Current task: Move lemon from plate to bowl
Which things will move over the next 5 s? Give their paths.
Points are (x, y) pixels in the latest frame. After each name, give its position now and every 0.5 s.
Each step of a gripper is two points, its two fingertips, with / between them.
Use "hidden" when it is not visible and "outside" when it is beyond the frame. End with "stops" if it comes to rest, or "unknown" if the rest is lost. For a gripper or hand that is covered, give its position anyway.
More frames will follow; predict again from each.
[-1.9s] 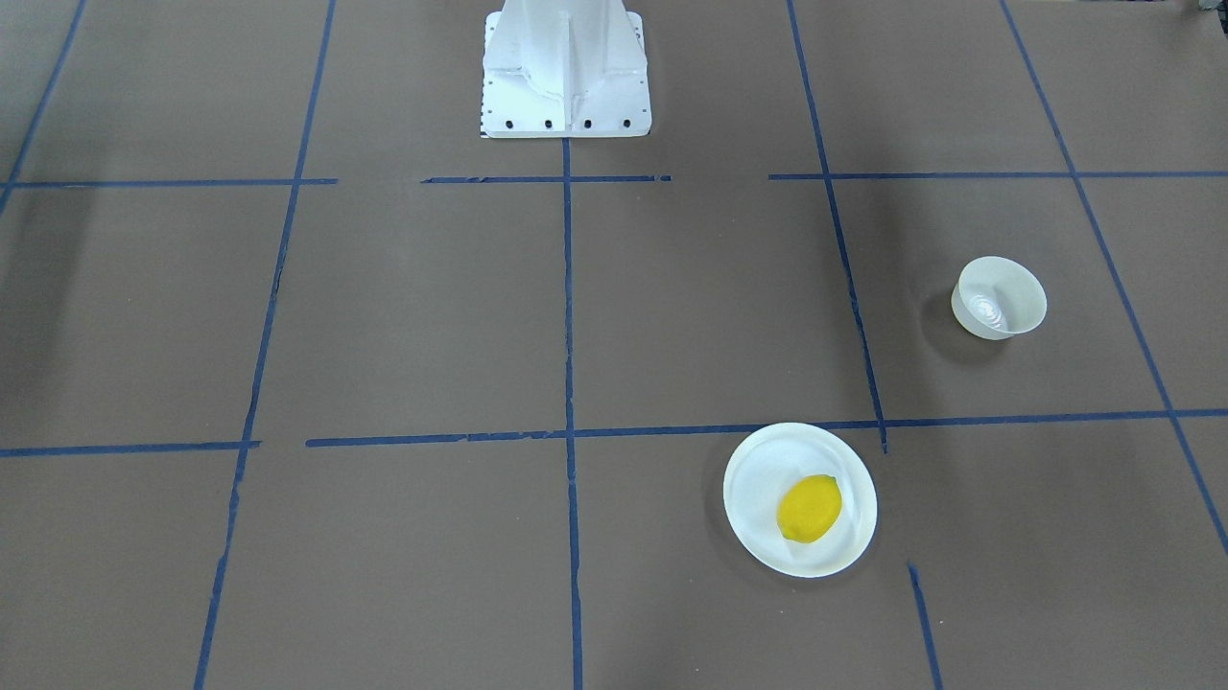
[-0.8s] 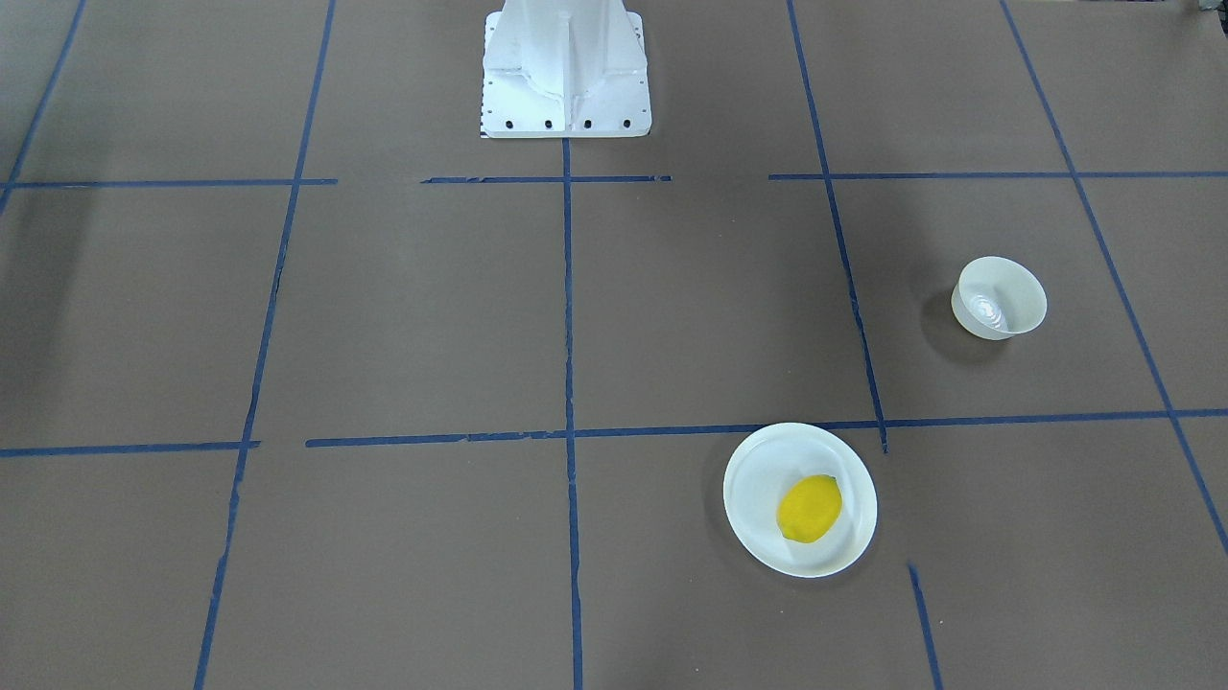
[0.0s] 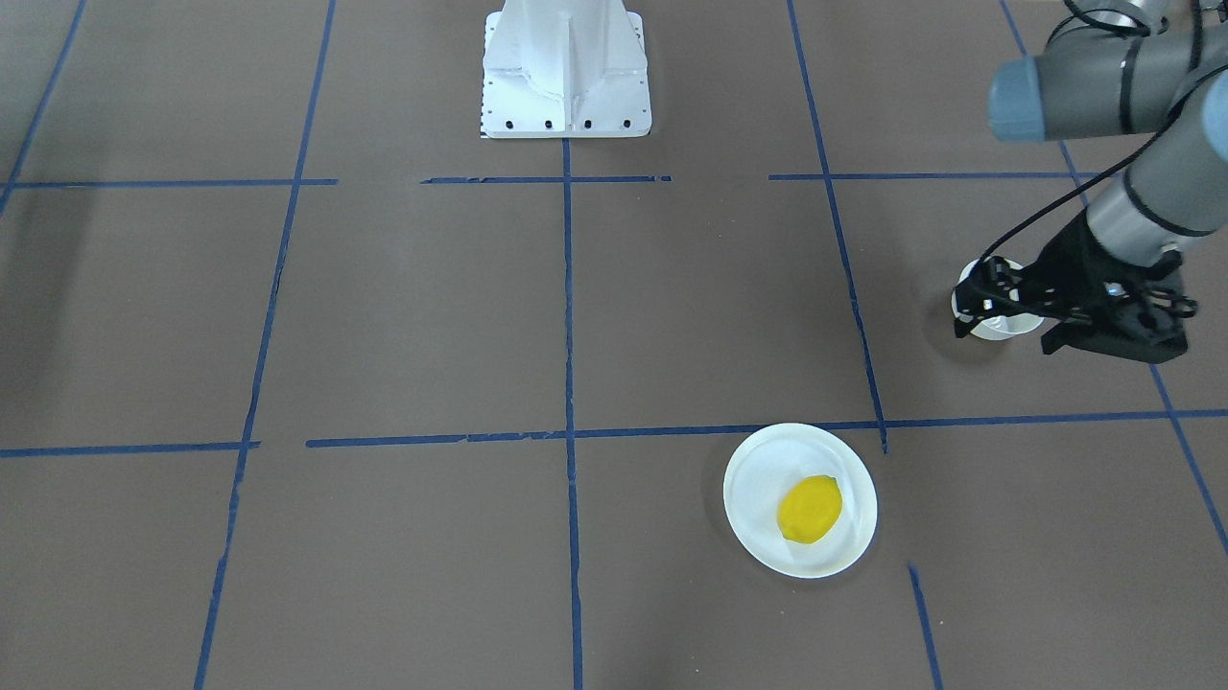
yellow lemon: (810, 508) (810, 508) (810, 508) (810, 508) (810, 508) (810, 508) (810, 510) (813, 517) (836, 525) (891, 467) (980, 366)
robot's left gripper: (979, 349)/(902, 338) (890, 408)/(815, 404) (861, 477)/(787, 473) (858, 501)/(785, 497) (857, 512)/(785, 509) (853, 521)/(781, 517) (845, 517)/(774, 513) (836, 512)/(769, 508) (853, 525)/(801, 522) (931, 429)/(877, 427) (1020, 309)/(970, 310)

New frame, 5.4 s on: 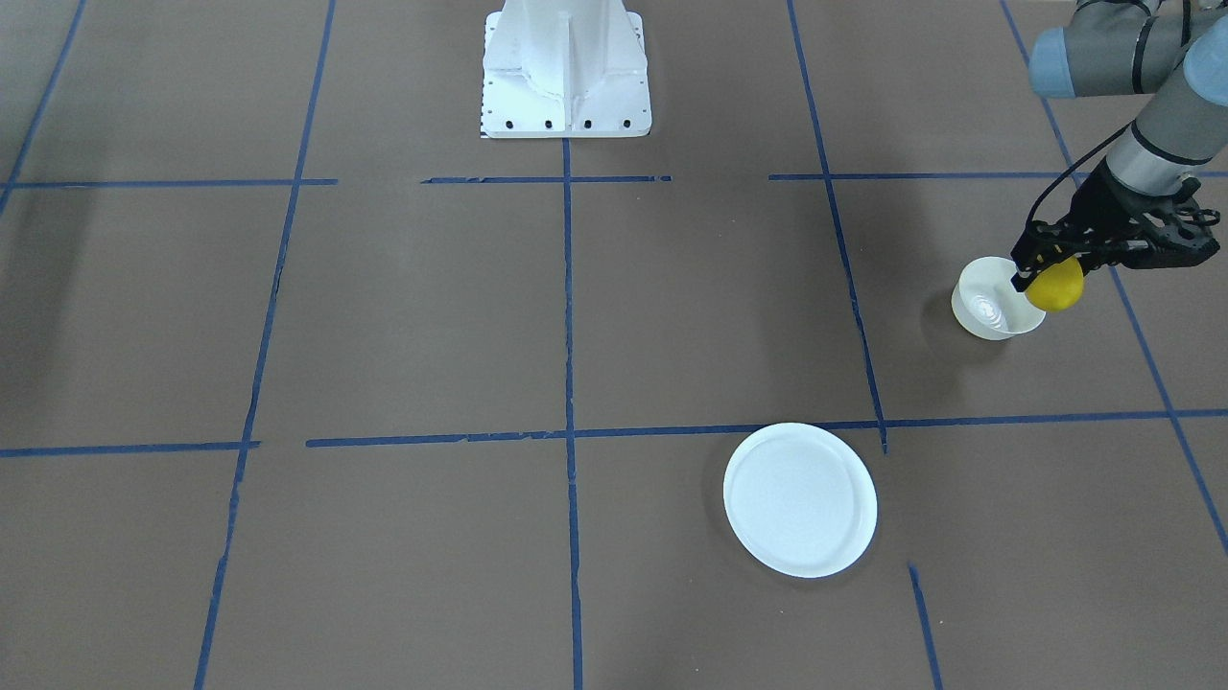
yellow lemon: (1055, 282) (1047, 287) (1028, 287) (1005, 298) stops
robot's left gripper: (1060, 286)/(1015, 288) (1053, 293)/(1011, 295) (1035, 289)/(988, 290) (1037, 285)/(978, 284) (1064, 293)/(999, 283) (1197, 290)/(1123, 276) outside outside outside stops

